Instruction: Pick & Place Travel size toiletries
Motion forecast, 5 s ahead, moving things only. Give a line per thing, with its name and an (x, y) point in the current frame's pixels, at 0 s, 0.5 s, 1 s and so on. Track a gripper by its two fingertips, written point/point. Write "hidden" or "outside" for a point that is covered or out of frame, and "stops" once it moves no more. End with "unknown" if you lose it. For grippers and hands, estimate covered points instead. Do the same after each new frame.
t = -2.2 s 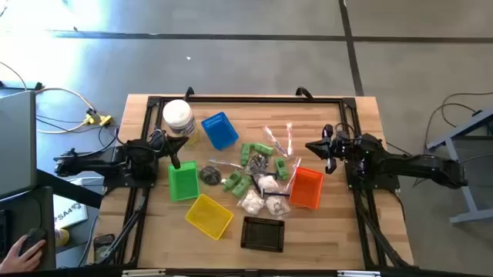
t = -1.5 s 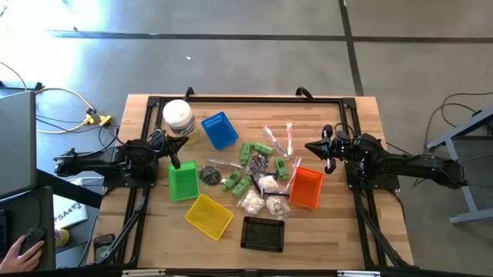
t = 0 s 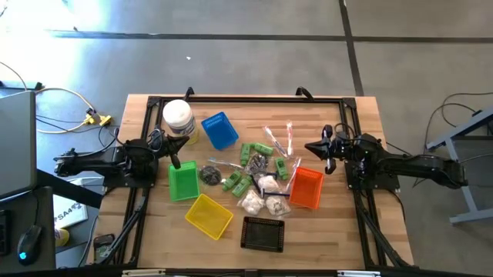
robot's right gripper: (305, 146)/(305, 146) (306, 145)/(306, 145) (307, 143)/(307, 143) (304, 145)/(304, 145) (302, 146)/(302, 146) (301, 139)/(301, 139) (287, 125)/(287, 125) (271, 121)/(271, 121) (257, 122)/(257, 122) (254, 132)/(255, 132) (256, 141)/(260, 133)

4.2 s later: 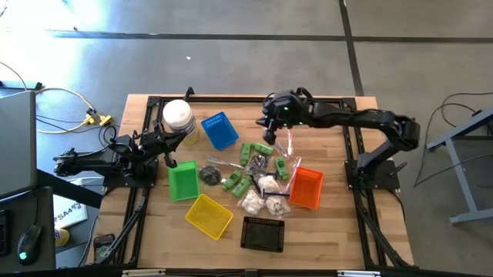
small green bottle: (263, 149) (263, 149) (263, 149) (263, 149) (262, 148) (257, 148) (255, 137) (273, 122) (301, 122) (316, 133) (317, 136)
robot's right gripper: (256, 123)/(256, 123) (255, 138)/(257, 134) (257, 145)/(260, 138) (259, 151)/(263, 144) (260, 154)/(263, 148) (255, 151)/(256, 146) (253, 144)/(254, 139) (269, 127)/(269, 121) (301, 123)/(302, 117) (313, 135)/(313, 129) (314, 138)/(314, 132)

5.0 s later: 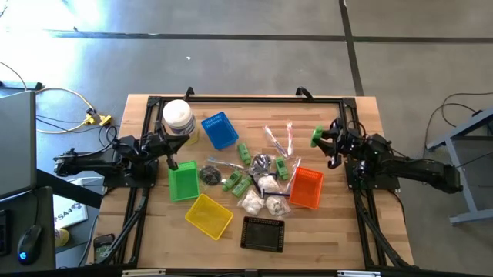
small green bottle: (317, 136) (310, 135) (302, 134) (281, 132) (250, 128) (223, 124) (217, 127) (218, 130) (219, 130) (218, 134) (216, 135)
robot's right gripper: (314, 138)/(314, 132) (312, 141)/(312, 134) (306, 137)/(307, 131) (273, 134)/(274, 128) (238, 130)/(239, 124) (223, 130)/(225, 124) (215, 132)/(217, 127) (216, 135)/(218, 131) (215, 132)/(218, 128) (214, 135)/(218, 129) (213, 124)/(215, 117)

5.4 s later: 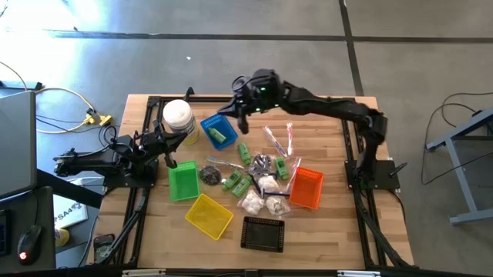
robot's left gripper: (188, 134)/(188, 134) (187, 134)/(187, 134) (187, 134)/(187, 134) (187, 134)/(187, 134) (187, 134)/(187, 134) (187, 133)/(187, 133) (198, 118)/(198, 118) (233, 133)/(233, 133) (233, 151)/(233, 155) (229, 154)/(228, 165) (230, 159)/(229, 170)
robot's right gripper: (220, 112)/(220, 112) (261, 105)/(261, 105) (304, 114)/(304, 114) (318, 127)/(318, 127) (314, 133)/(314, 133) (313, 136)/(313, 136) (313, 136)/(313, 136) (312, 138)/(312, 138) (312, 143)/(312, 143) stops

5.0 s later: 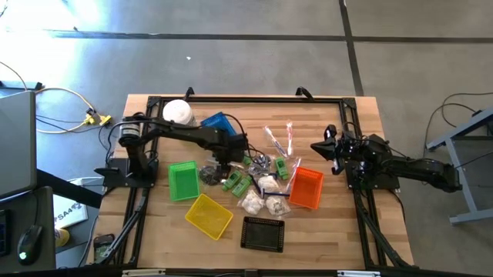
wrapped blue toothbrush: (226, 163) (226, 163) (226, 161) (225, 158) (225, 149) (208, 146) (193, 152) (187, 156) (187, 152) (187, 149) (190, 159)
robot's left gripper: (230, 159)/(229, 170) (230, 161)/(229, 171) (229, 166)/(229, 166) (228, 160)/(228, 161) (232, 149)/(232, 149) (211, 143)/(211, 144) (195, 152)/(195, 152) (189, 156)/(189, 156) (188, 153)/(188, 153) (193, 148)/(193, 149) (191, 156)/(191, 157)

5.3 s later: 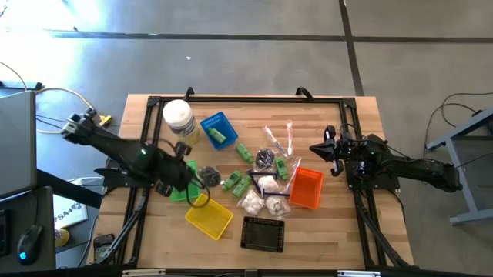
robot's left gripper: (186, 169)/(185, 169) (194, 188)/(194, 189) (212, 195)/(212, 196) (207, 203)/(207, 203) (209, 205)/(207, 206) (208, 205)/(207, 207) (208, 207)/(207, 208) (209, 206)/(203, 213) (201, 189)/(196, 196) (203, 163)/(203, 164) (189, 139)/(189, 140)

